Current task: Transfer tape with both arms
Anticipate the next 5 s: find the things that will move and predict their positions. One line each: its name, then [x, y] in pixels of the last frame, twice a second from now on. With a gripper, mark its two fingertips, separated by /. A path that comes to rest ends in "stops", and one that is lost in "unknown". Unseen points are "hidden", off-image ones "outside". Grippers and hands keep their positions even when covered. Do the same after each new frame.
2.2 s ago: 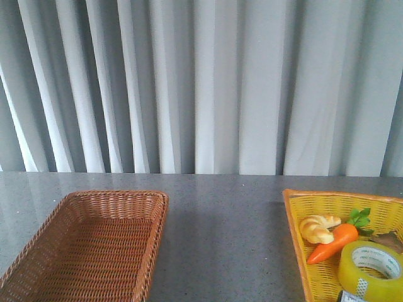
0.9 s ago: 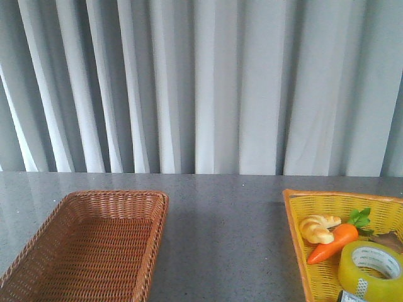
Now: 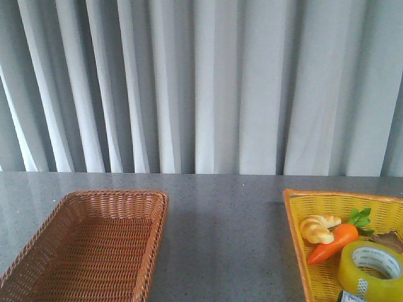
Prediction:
yellow tape roll: [372, 272] [372, 272] [372, 272] [372, 272] [372, 272] [372, 272] [371, 271] [366, 255] [331, 202] [245, 245] [231, 270]
robot's left gripper: outside outside outside/[11, 153] outside/[38, 182] outside/[38, 180] [8, 191]/[45, 187] [8, 190]/[45, 187] [8, 189]/[45, 186] [8, 189]/[45, 186] [8, 189]/[45, 186] [10, 197]/[47, 195]
robot's right gripper: outside outside [395, 221]/outside [393, 221]/outside [388, 250]/outside [389, 265]/outside [385, 276]/outside [399, 269]/outside [345, 179]/[355, 177] [257, 241]/[265, 237] [237, 252]/[254, 245]

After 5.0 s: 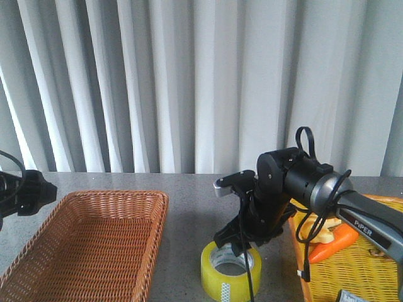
yellow tape roll: [231, 270] [231, 270] [231, 270] [231, 270] [231, 270] [221, 241] [208, 207] [156, 179] [88, 201] [93, 252] [98, 252]
robot's left gripper: [10, 197]/[47, 195] [15, 197]/[51, 195] [95, 176]/[125, 181] [197, 184]/[223, 194] [199, 239]/[224, 250] [203, 255]/[218, 261] [212, 208]/[221, 211] [117, 140]/[126, 141] [69, 210]/[78, 211] [73, 233]/[81, 235] [75, 244]/[94, 245]
robot's right gripper: [237, 252]/[254, 245] [291, 138]/[312, 134] outside outside stops

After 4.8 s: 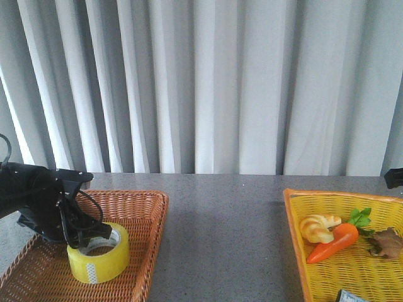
robot's left gripper: [77, 241]/[88, 242] [78, 228]/[97, 228] [59, 121]/[59, 121] [50, 112]/[50, 112] [20, 121]/[20, 121] outside outside stops

